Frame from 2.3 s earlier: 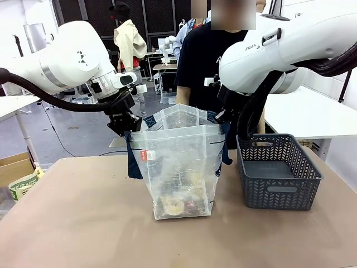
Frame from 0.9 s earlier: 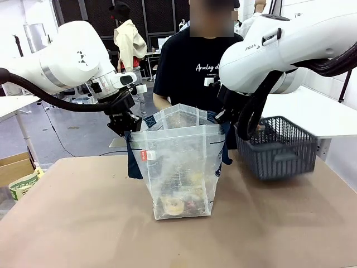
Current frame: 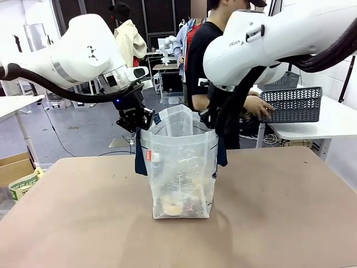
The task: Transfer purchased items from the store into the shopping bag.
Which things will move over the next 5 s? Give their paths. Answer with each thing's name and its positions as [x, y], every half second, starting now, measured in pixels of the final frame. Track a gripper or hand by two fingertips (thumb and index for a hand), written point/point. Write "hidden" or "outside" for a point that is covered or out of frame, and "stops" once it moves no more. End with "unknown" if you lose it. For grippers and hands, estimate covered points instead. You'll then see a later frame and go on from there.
dark gray plastic basket: [288, 106] [301, 102] [314, 103] [318, 104] stops
hand on the left: [274, 109]/[271, 118] [295, 104]/[291, 112] [312, 104]/[307, 112] [315, 106]/[310, 114] [290, 119]/[284, 126] [248, 141]/[244, 148] [240, 151]/[236, 156] [244, 150]/[240, 156] [248, 149]/[244, 155] stops
hand on the right: [258, 94]/[262, 99] [273, 92]/[279, 98] [286, 93]/[293, 99] [291, 93]/[296, 100] [293, 93]/[297, 99] outside outside outside outside [271, 82]/[269, 79] [273, 87]/[274, 82]
robot's left gripper: [148, 142]/[148, 142] [164, 141]/[164, 141] [165, 141]/[165, 142] [176, 142]/[176, 142] [179, 141]/[178, 141] [179, 142]/[178, 142] [188, 136]/[177, 140] [191, 131]/[172, 141] [192, 130]/[173, 140] [196, 138]/[177, 147] [191, 148]/[174, 151]
robot's right gripper: [212, 137]/[212, 137] [200, 136]/[200, 136] [199, 136]/[199, 136] [195, 137]/[195, 137] [191, 138]/[191, 138] [190, 137]/[189, 137] [189, 137]/[189, 137] [189, 137]/[189, 137] [189, 136]/[189, 136] [187, 136]/[187, 136] [186, 136]/[186, 136]

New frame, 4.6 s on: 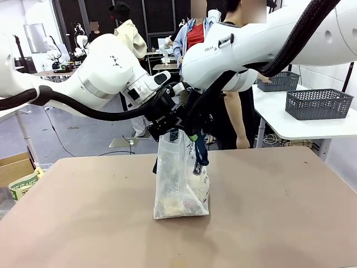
translucent shopping bag with navy handles: [182, 168] [182, 168] [182, 168] [181, 167] [182, 167] [182, 166] [182, 166] [182, 166] [182, 166] [182, 165] [172, 156]
dark gray plastic basket: [278, 82] [277, 88] [287, 90] [296, 93] stops
hand on the left: [249, 148]/[245, 155] [248, 149]/[244, 155] [247, 149]/[242, 155] [246, 149]/[241, 155] [243, 149]/[238, 156] [241, 150]/[237, 157] [242, 150]/[237, 157] [242, 150]/[238, 157] [244, 151]/[240, 157] [248, 151]/[244, 157] [249, 151]/[245, 158]
hand on the right: [271, 82]/[269, 79] [274, 88]/[275, 83] [275, 85]/[277, 82] [277, 83]/[280, 80] outside outside outside outside outside outside outside
robot's left gripper: [196, 140]/[177, 148] [190, 148]/[174, 151] [183, 149]/[177, 150] [178, 148]/[178, 148] [178, 148]/[178, 148] [179, 148]/[178, 148] [179, 148]/[178, 148] [179, 148]/[178, 148] [179, 148]/[178, 148] [179, 148]/[178, 148] [168, 136]/[167, 136]
robot's right gripper: [186, 136]/[186, 136] [186, 136]/[186, 136] [185, 136]/[185, 136] [184, 136]/[184, 136] [187, 133]/[179, 131] [206, 124]/[187, 118] [217, 122]/[199, 115] [234, 113]/[222, 113] [246, 114]/[234, 118] stops

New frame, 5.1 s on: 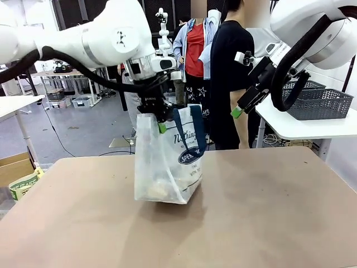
translucent shopping bag with navy handles: [169, 153] [142, 141] [115, 130] [91, 130] [73, 142] [67, 152] [63, 161] [63, 162] [64, 162] [67, 164] [67, 164]
hand on the left: [249, 151]/[245, 158] [253, 152]/[249, 159] [257, 152]/[254, 159] [262, 152]/[258, 159] [263, 152]/[259, 159] [262, 152]/[258, 159] stops
robot's left gripper: [164, 133]/[164, 133] [144, 119]/[144, 119] [113, 105]/[112, 105] [82, 105]/[82, 105] [64, 120]/[64, 120] [54, 132]/[53, 132] [51, 144]/[50, 144] [52, 144]/[51, 144] [52, 145]/[51, 144] [59, 141]/[44, 139] [64, 134]/[38, 130]

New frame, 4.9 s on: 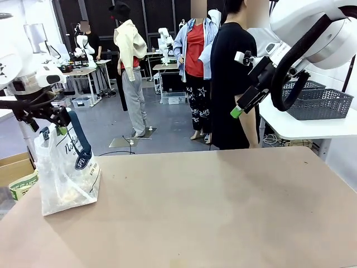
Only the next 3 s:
robot's left gripper: [63, 134]/[39, 131] [65, 126]/[39, 122] [84, 107]/[60, 103] [110, 104]/[96, 97] [109, 115]/[102, 109] stops

